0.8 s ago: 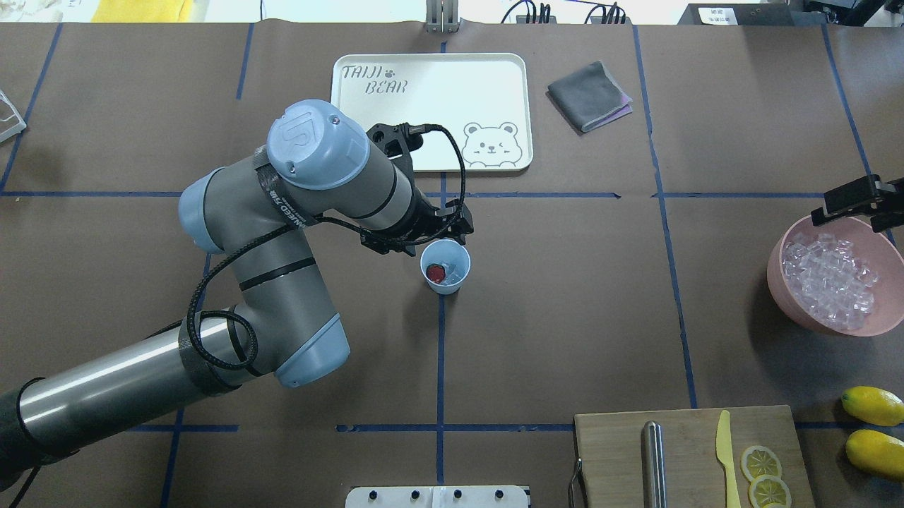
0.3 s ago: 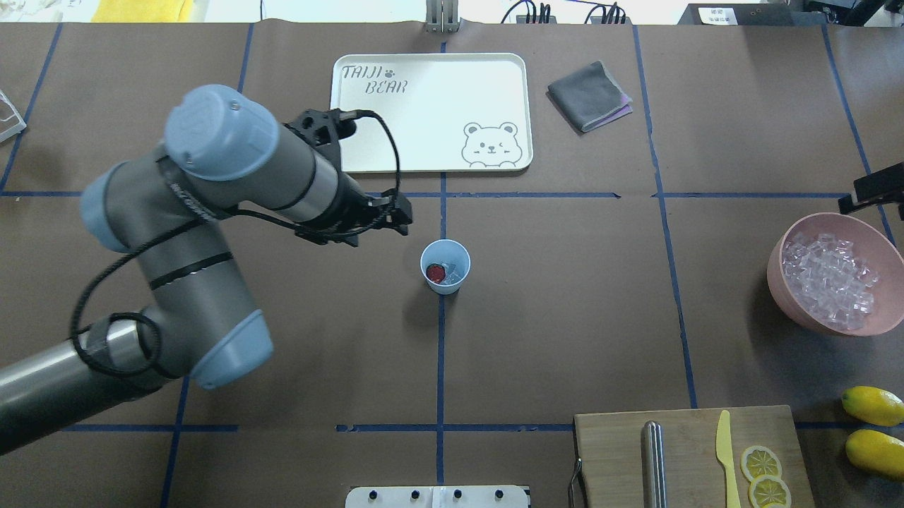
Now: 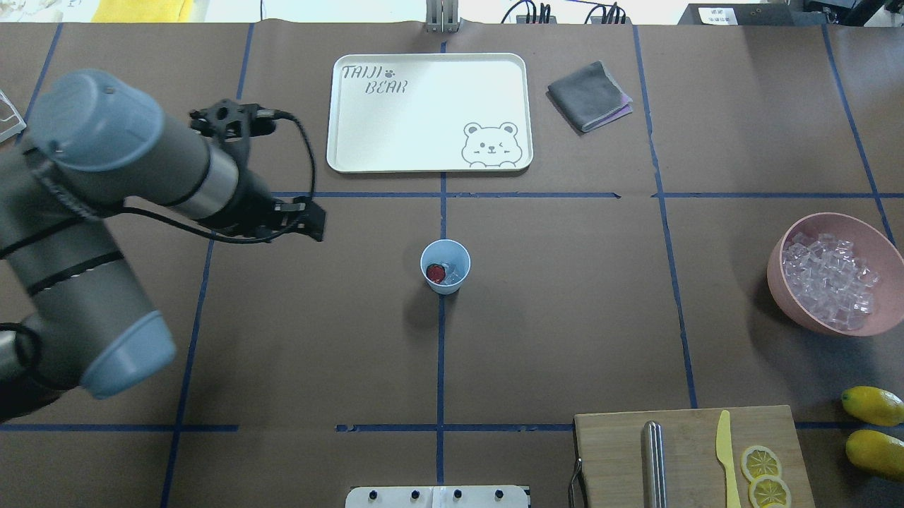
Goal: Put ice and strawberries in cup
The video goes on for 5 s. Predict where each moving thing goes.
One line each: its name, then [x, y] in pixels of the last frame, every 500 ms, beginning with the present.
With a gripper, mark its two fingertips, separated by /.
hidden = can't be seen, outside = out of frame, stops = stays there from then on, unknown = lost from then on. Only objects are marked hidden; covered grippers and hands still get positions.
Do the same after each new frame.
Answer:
robot's left gripper: [268, 236]/[315, 236] [10, 216]/[57, 236] outside outside outside outside outside outside outside outside outside

